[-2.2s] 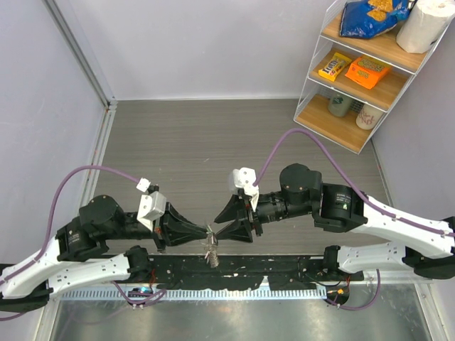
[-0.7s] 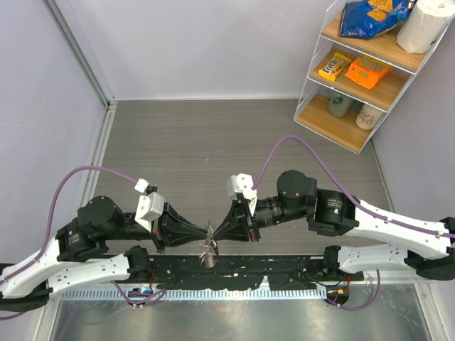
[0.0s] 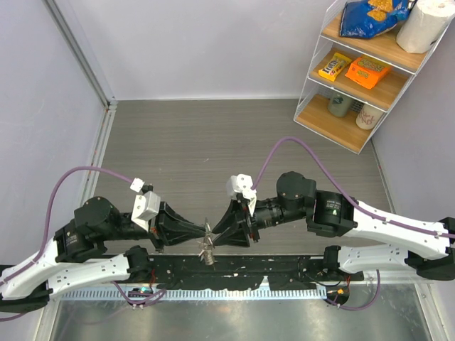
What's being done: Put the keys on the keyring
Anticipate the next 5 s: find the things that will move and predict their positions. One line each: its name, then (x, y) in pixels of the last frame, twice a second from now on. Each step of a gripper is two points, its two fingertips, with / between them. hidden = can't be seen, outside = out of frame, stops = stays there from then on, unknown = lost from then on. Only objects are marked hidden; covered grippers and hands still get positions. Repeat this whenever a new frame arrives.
metal keyring holder with keys: (208, 243) (206, 244) (205, 244) (205, 244) (208, 247) (214, 251) (212, 253) (206, 255) (204, 254) (206, 249) (210, 241)
robot's left gripper: (206, 232)/(206, 232) (206, 231)/(206, 232) (205, 230)/(205, 230) (204, 230)/(204, 230) (204, 229)/(204, 235) (207, 237)/(206, 247) (206, 239)/(206, 248) (206, 241)/(206, 246) (206, 244)/(206, 244) (204, 241)/(204, 241) (204, 237)/(204, 237)
robot's right gripper: (214, 242)/(213, 232) (209, 239)/(208, 228) (207, 239)/(206, 230) (205, 236)/(205, 235) (207, 237)/(207, 236) (218, 243)/(218, 242) (214, 246)/(214, 245) (208, 244)/(208, 243) (208, 244)/(208, 243) (218, 249)/(215, 235) (218, 243)/(216, 231)

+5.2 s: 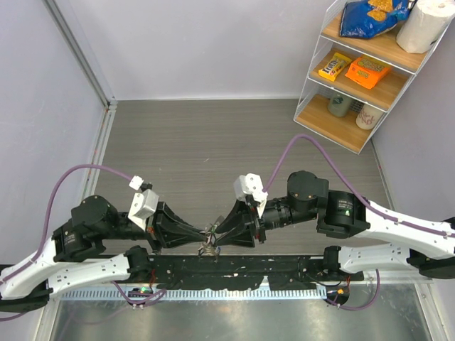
metal keyring holder with keys: (211, 239) (210, 241) (207, 241) (206, 241) (204, 241) (203, 240) (202, 239) (201, 237) (201, 229) stops
robot's left gripper: (205, 236)/(205, 236) (206, 236)/(206, 236) (205, 236)/(205, 236) (205, 233)/(205, 233) (202, 232)/(202, 232) (201, 229)/(201, 229) (200, 226)/(200, 226) (200, 224)/(200, 224) (198, 216)/(198, 216) stops
robot's right gripper: (217, 242)/(215, 231) (212, 239)/(211, 231) (210, 235)/(210, 234) (212, 236)/(212, 236) (209, 236)/(209, 236) (206, 236)/(205, 235) (204, 233)/(204, 233) (205, 235)/(205, 231) (209, 240)/(209, 228) (212, 226)/(212, 210) (204, 224)/(205, 213)

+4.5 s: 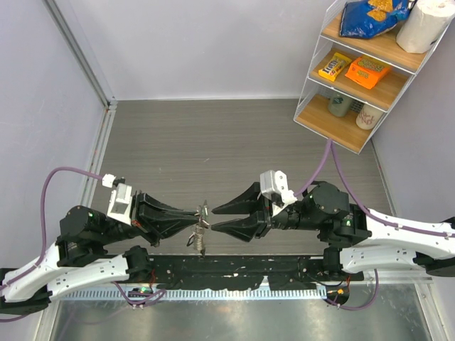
metal keyring holder with keys: (201, 228) (201, 229) (201, 230) (201, 232) (199, 232) (198, 232) (199, 233) (205, 240) (214, 247) (223, 252) (233, 262)
robot's left gripper: (199, 216)/(199, 216) (199, 217)/(199, 218) (198, 219)/(198, 219) (198, 220)/(198, 220) (197, 220)/(197, 220) (195, 220)/(195, 220) (196, 223)/(196, 223) (202, 224)/(202, 227) (203, 228)/(203, 234) (205, 226)/(205, 235) (216, 232)/(214, 249)
robot's right gripper: (212, 226)/(212, 211) (204, 224)/(205, 213) (204, 223)/(204, 213) (203, 222)/(204, 212) (200, 221)/(201, 213) (198, 222)/(198, 216) (199, 222)/(199, 221) (206, 227)/(206, 226) (211, 232)/(211, 231) (216, 236)/(216, 235) (225, 249)/(225, 248)

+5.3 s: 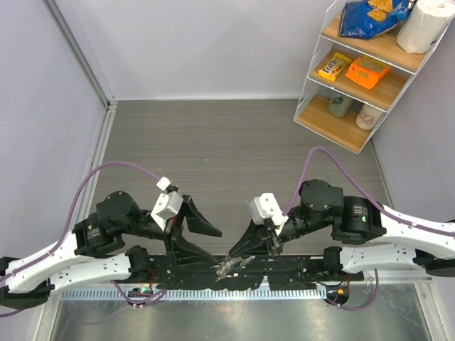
metal keyring holder with keys: (233, 265) (233, 271) (232, 272) (232, 269) (233, 270) (240, 265) (240, 267) (247, 272) (239, 271) (239, 270) (229, 268)
robot's left gripper: (221, 236)/(216, 258) (233, 240)/(225, 263) (232, 246)/(226, 262) (232, 248)/(227, 261) (230, 256)/(230, 257) (224, 246)/(224, 246) (229, 240)/(227, 247) (231, 245)/(224, 262) (233, 247)/(225, 264) (231, 251)/(224, 265) (231, 256)/(225, 265)
robot's right gripper: (230, 254)/(230, 253) (231, 257)/(230, 256) (228, 257)/(228, 256) (227, 256)/(227, 254) (227, 255)/(227, 254) (242, 252)/(241, 251) (238, 255)/(238, 254) (234, 258)/(234, 257) (232, 259)/(232, 258) (229, 257)/(228, 256) (227, 256)/(226, 255)

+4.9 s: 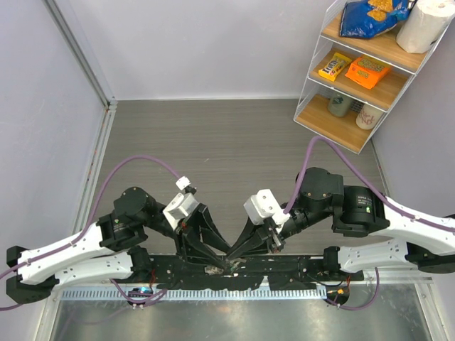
metal keyring holder with keys: (225, 266) (238, 272) (236, 271) (233, 260) (225, 254) (226, 254) (228, 250) (228, 255) (230, 254) (230, 257) (227, 260)
robot's left gripper: (231, 254)/(225, 266) (229, 260)/(227, 264) (229, 259)/(229, 259) (226, 248)/(226, 248) (223, 241)/(223, 241) (223, 239)/(223, 239) (224, 240)/(224, 240) (224, 240)/(223, 241) (227, 238)/(224, 247) (224, 236)/(220, 250) (231, 238)/(227, 251)
robot's right gripper: (228, 256)/(227, 255) (226, 254)/(225, 253) (225, 252)/(225, 250) (237, 246)/(236, 245) (235, 246)/(235, 245) (234, 244)/(234, 243) (233, 240)/(233, 239) (228, 238)/(228, 236) (228, 237)/(228, 235) (225, 242)/(225, 240) (226, 244)/(225, 243)

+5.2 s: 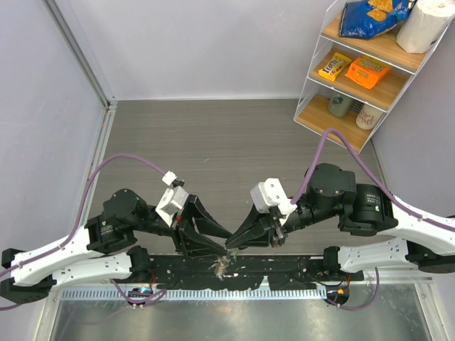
metal keyring holder with keys: (226, 261) (232, 261) (228, 263) (232, 262) (228, 254) (226, 249) (223, 248) (222, 247) (221, 246) (222, 245) (226, 253)
robot's left gripper: (230, 237)/(226, 251) (230, 244)/(224, 258) (229, 251)/(226, 258) (227, 254)/(227, 255) (222, 246)/(222, 247) (220, 240)/(220, 240) (217, 237)/(217, 237) (217, 236)/(216, 236) (214, 236)/(214, 236) (214, 234)/(214, 236) (216, 224)/(212, 246)
robot's right gripper: (226, 245)/(226, 244) (225, 247)/(224, 245) (223, 248)/(223, 247) (224, 248)/(223, 247) (232, 246)/(232, 244) (232, 245)/(231, 244) (228, 244)/(227, 243) (226, 243)/(226, 242) (227, 238)/(226, 237) (224, 235)/(224, 233) (224, 235)/(224, 234)

